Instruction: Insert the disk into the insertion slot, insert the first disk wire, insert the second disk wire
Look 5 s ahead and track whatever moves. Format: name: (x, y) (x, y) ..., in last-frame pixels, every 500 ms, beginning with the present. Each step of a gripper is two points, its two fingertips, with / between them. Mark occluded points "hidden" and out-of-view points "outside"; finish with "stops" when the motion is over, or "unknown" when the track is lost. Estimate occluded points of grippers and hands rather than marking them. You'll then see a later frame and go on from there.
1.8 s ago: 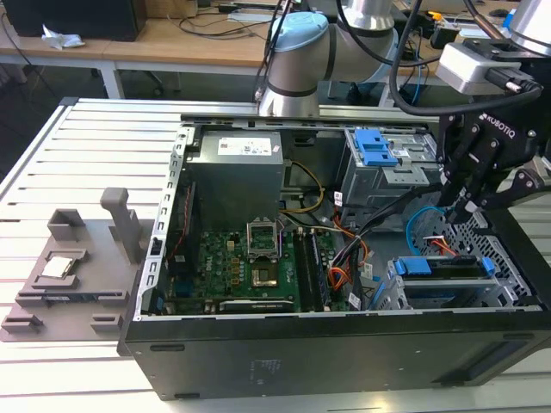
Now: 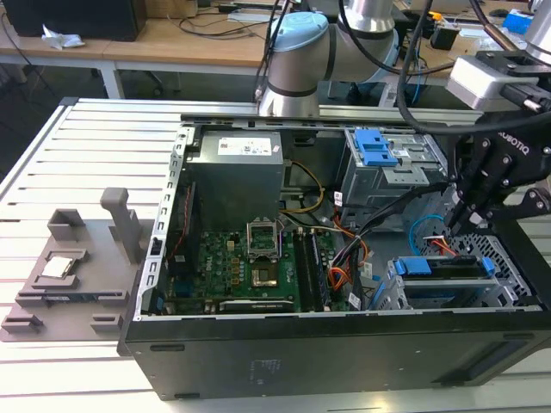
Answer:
blue SATA cable: (418, 227) (420, 235) stops
gripper: (457, 228)/(461, 233) (464, 247)/(468, 252) (462, 253)/(466, 258) (461, 255)/(465, 260) (461, 255)/(464, 260) (459, 254)/(462, 259) (458, 253)/(461, 258) (452, 244)/(454, 249) (450, 250)/(453, 255) stops

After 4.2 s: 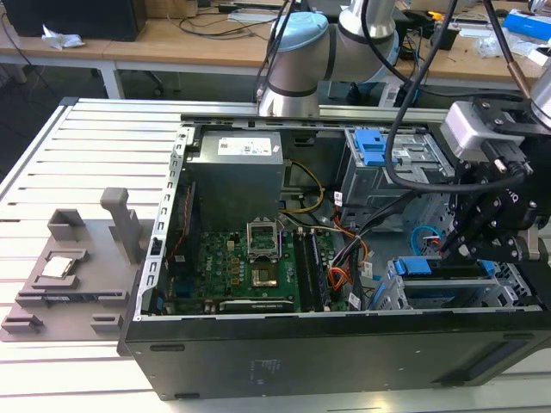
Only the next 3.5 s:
gripper: (449, 250)/(451, 255) (449, 250)/(451, 255) (446, 252)/(447, 257) (448, 253)/(450, 258) (447, 255)/(449, 260) (446, 255)/(449, 260) (452, 241)/(456, 252) (462, 226)/(463, 226)

